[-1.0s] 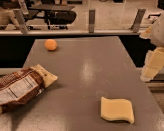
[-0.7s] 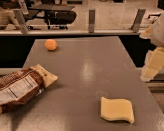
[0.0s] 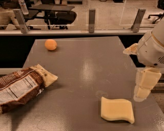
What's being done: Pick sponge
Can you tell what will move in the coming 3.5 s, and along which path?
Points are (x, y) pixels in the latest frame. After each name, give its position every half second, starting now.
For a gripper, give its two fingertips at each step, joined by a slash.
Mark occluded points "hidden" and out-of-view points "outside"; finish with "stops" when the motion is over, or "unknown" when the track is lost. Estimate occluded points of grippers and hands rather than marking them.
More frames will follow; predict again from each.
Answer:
yellow sponge: (117, 110) (117, 110) (117, 110) (117, 110) (117, 110) (118, 108) (118, 90) (119, 74)
robot gripper: (124, 52)/(137, 100) (117, 66)/(134, 117) (112, 78)/(129, 130) (109, 87)/(126, 130) (108, 95)/(120, 130) (110, 97)/(117, 119) (111, 79)/(117, 98) (112, 64)/(117, 81)

